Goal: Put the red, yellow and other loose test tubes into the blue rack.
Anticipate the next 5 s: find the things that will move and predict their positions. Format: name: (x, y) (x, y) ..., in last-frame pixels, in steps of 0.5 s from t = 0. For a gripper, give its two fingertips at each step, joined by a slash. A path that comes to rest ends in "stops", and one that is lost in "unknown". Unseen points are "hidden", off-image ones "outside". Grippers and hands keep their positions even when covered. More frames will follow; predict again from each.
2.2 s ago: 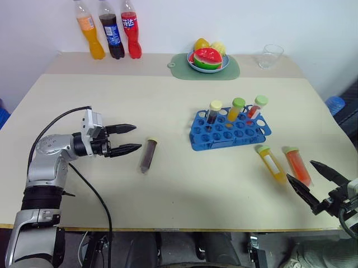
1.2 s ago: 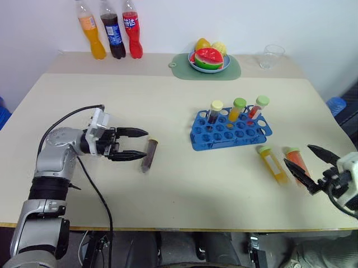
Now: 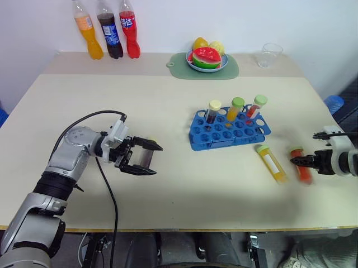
red test tube with green cap: (301, 166) (294, 135) (279, 115) (269, 114) (265, 121) (264, 125) (265, 125) (265, 125) (264, 123) (263, 118) (263, 118)
yellow test tube with white label: (272, 164) (272, 164) (272, 164) (272, 164) (272, 164) (272, 164) (273, 164) (274, 164) (265, 156) (238, 133) (240, 120)
left gripper: (163, 150)/(157, 173) (162, 147)/(157, 171) (164, 140)/(161, 163) (163, 136)/(162, 158) (162, 135)/(162, 157) (164, 136)/(164, 158) (167, 138)/(167, 160) (167, 143)/(167, 165) (166, 144)/(167, 166) (167, 140)/(168, 162) (167, 139)/(168, 161)
right gripper: (290, 160)/(297, 158) (283, 130)/(294, 125) (271, 108)/(286, 106) (264, 107)/(279, 107) (252, 113)/(275, 112) (251, 133)/(277, 127) (260, 154)/(280, 145) (262, 157)/(277, 152) (258, 159)/(267, 154) (231, 138)/(244, 130) (233, 121)/(246, 118)

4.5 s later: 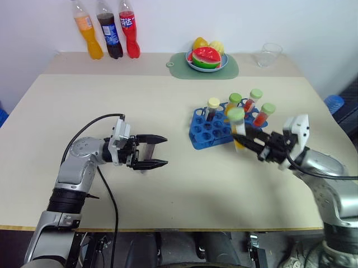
red test tube with green cap: (263, 118) (263, 118) (263, 118) (263, 118) (263, 118) (265, 118) (266, 119) (266, 119) (268, 120) (271, 121) (271, 121)
yellow test tube with white label: (238, 129) (240, 120) (240, 115) (241, 118) (243, 123) (244, 123) (244, 123) (244, 123) (246, 123) (249, 124) (249, 124)
dark test tube with cream cap: (148, 155) (148, 155) (148, 155) (148, 155) (148, 155) (149, 155) (150, 155) (151, 155) (170, 136) (206, 107) (216, 112)
blue test tube rack: (227, 125) (227, 125) (227, 125) (227, 125) (227, 125) (229, 125) (230, 125) (230, 125) (232, 125) (234, 126) (234, 126)
dark test tube with cream cap: (211, 112) (211, 112) (211, 112) (211, 112) (211, 112) (213, 112) (214, 112) (214, 112) (216, 112) (219, 113) (219, 113)
yellow test tube with green cap: (232, 108) (232, 108) (232, 108) (232, 108) (232, 108) (234, 108) (235, 108) (235, 108) (237, 108) (239, 109) (239, 109)
partly filled red test tube with label: (252, 103) (252, 103) (252, 103) (252, 103) (252, 103) (253, 104) (255, 104) (255, 104) (256, 104) (259, 105) (259, 105)
left gripper: (168, 140)/(168, 162) (167, 139)/(168, 161) (167, 137)/(168, 159) (162, 129)/(167, 149) (154, 122)/(161, 131) (155, 133)/(158, 137) (162, 144)/(152, 146) (161, 148)/(148, 149) (175, 127)/(171, 129) (210, 95)/(214, 100) (220, 104)/(225, 109)
right gripper: (230, 133)/(244, 127) (233, 121)/(246, 117) (233, 114)/(247, 112) (232, 123)/(249, 116) (242, 143)/(262, 126) (245, 160)/(260, 137) (237, 172)/(246, 146) (233, 178)/(240, 150) (233, 173)/(242, 147) (234, 160)/(250, 140) (235, 159)/(253, 140)

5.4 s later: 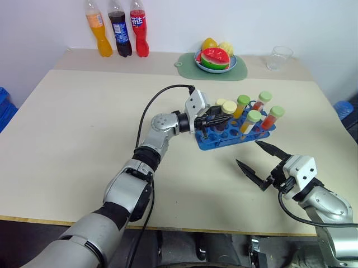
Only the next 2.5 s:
dark test tube with cream cap: (224, 117) (230, 124) (226, 127) (224, 130) stops
left gripper: (229, 111)/(233, 116) (234, 117)/(237, 124) (229, 120)/(233, 127) (215, 114)/(221, 130) (160, 126)/(167, 141) (135, 134)/(145, 149)
right gripper: (235, 159)/(255, 141) (236, 159)/(255, 141) (236, 159)/(256, 141) (242, 159)/(262, 143) (262, 164)/(285, 150) (279, 175)/(303, 162)

